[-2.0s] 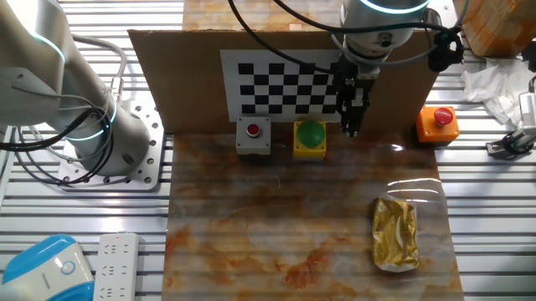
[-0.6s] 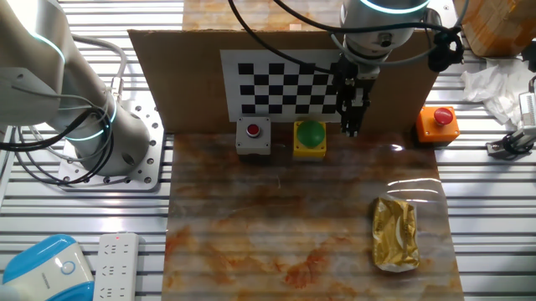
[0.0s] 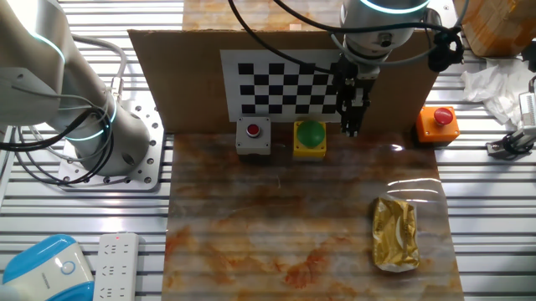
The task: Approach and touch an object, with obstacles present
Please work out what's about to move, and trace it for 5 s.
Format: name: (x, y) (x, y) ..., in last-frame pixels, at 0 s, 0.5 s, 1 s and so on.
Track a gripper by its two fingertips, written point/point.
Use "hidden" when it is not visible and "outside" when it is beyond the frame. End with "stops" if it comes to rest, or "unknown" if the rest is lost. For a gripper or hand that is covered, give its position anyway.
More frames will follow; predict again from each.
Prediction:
gripper: (342, 87)/(345, 129) (342, 87)/(345, 129) (341, 89)/(346, 127) (341, 102)/(343, 118) (342, 110)/(342, 110) (342, 109)/(342, 109) (340, 103)/(340, 103) (336, 92)/(336, 92) (331, 79)/(331, 79) (329, 73)/(329, 73) (335, 59)/(335, 59)

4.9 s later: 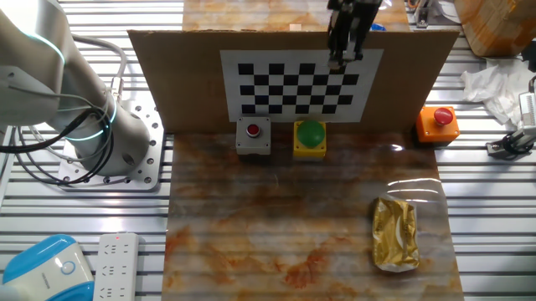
gripper: (333, 62)/(333, 62) (342, 49)/(342, 49) (352, 36)/(352, 36) (360, 27)/(360, 27) (365, 20)/(365, 20) (366, 19)/(366, 19) (368, 17)/(368, 17) (369, 19)/(369, 19) (367, 27)/(367, 27) stops

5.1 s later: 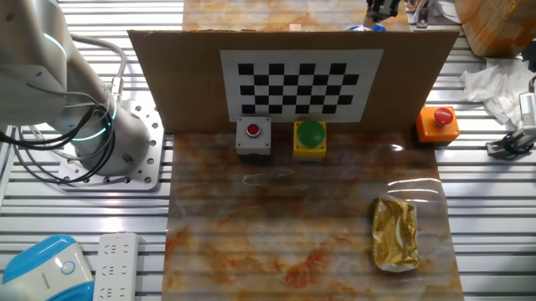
gripper: (367, 25)/(367, 25) (367, 25)/(367, 25) (368, 25)/(368, 25) (367, 25)/(367, 25) (369, 24)/(369, 24) (369, 25)/(369, 25) (369, 25)/(369, 25) (368, 25)/(368, 25) (371, 20)/(371, 20) (373, 5)/(373, 5) (373, 4)/(373, 4)

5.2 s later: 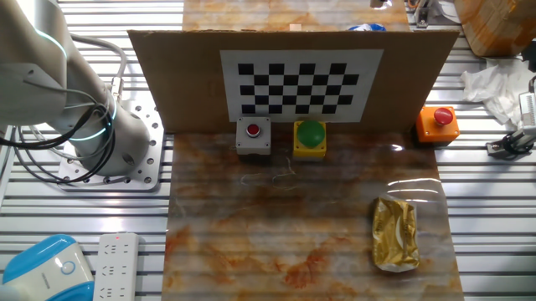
gripper: (375, 4)/(375, 4) (373, 5)/(373, 5) (372, 5)/(372, 5) (375, 4)/(375, 4) (374, 4)/(374, 4) (373, 4)/(373, 4) (373, 5)/(373, 5) (374, 4)/(374, 4) outside outside outside

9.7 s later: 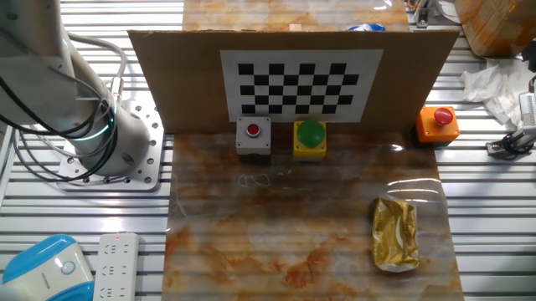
gripper: outside outside outside (371, 18)/(371, 18) (369, 30)/(369, 30) (369, 39)/(369, 39) (366, 47)/(366, 47) (362, 53)/(362, 53) (360, 59)/(360, 59) stops

